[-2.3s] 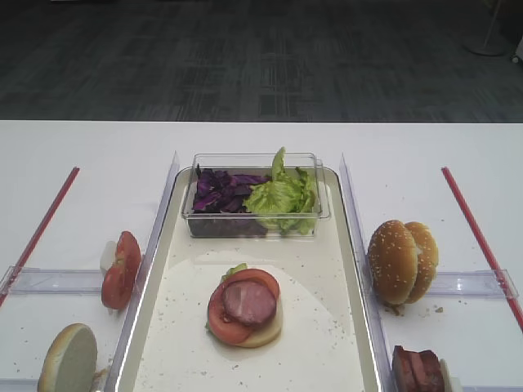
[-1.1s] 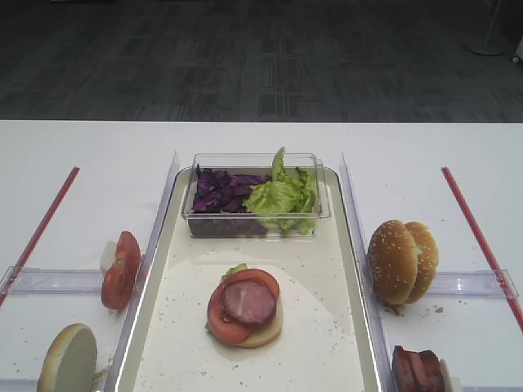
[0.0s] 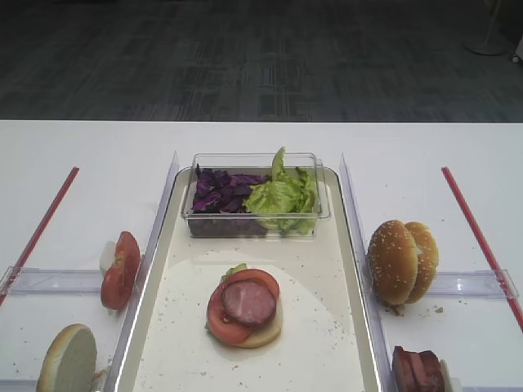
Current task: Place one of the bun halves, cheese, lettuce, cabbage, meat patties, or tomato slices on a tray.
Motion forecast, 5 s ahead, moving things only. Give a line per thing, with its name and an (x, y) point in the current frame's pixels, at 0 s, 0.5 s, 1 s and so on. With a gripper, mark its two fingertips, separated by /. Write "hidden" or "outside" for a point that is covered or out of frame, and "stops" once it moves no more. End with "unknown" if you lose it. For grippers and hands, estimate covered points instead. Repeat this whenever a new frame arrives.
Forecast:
black robot gripper: outside (0, 286)/(2, 296) (0, 213)/(47, 217) (11, 173)/(79, 176) (35, 168)/(106, 170) (92, 171)/(159, 180) (162, 177)/(225, 196) (195, 180)/(247, 201) (205, 182)/(243, 197) (214, 183)/(241, 194) (208, 205)/(233, 214)

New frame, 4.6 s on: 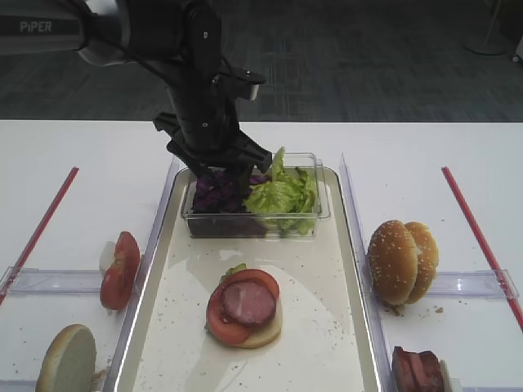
purple cabbage shreds: (217, 198) (217, 198) hidden hidden hidden (217, 201) (215, 182) (211, 171) (207, 170) (192, 178) (157, 206)
black robot gripper: (214, 185)/(240, 195) (208, 208)/(232, 217) (208, 209)/(228, 217) (212, 211)/(220, 213) (212, 210)/(219, 212) (212, 208)/(218, 210) (207, 188)/(213, 190) (202, 178)/(208, 180) (198, 178)/(204, 179) (181, 186)/(186, 188) (144, 212)/(151, 215)

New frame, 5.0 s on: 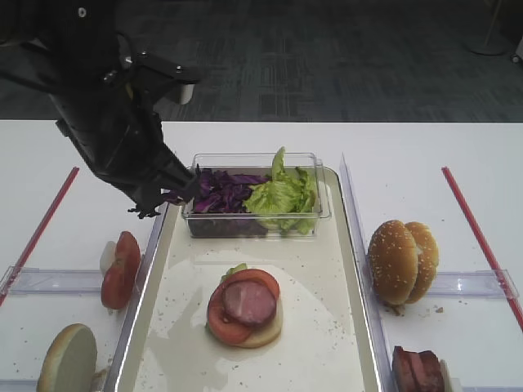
purple cabbage shreds: (156, 205) (174, 215) (234, 259) (241, 279) (244, 287) (248, 303) stops
black robot gripper: (143, 212)/(150, 214) (160, 221)/(167, 223) (224, 265)/(230, 268) (231, 284)/(238, 288) (234, 292)/(240, 295) (225, 288)/(249, 301) (213, 280)/(254, 310) (203, 274)/(261, 319) (196, 268)/(259, 318) (160, 243)/(221, 285) (129, 228)/(190, 262)

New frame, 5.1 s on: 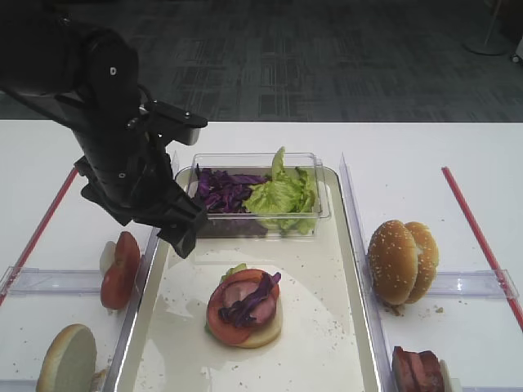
black robot gripper: (123, 225)/(184, 258) (70, 215)/(136, 236) (20, 208)/(90, 219) (2, 206)/(69, 215) (0, 210)/(59, 218) (0, 273)/(35, 284) outside outside outside outside outside

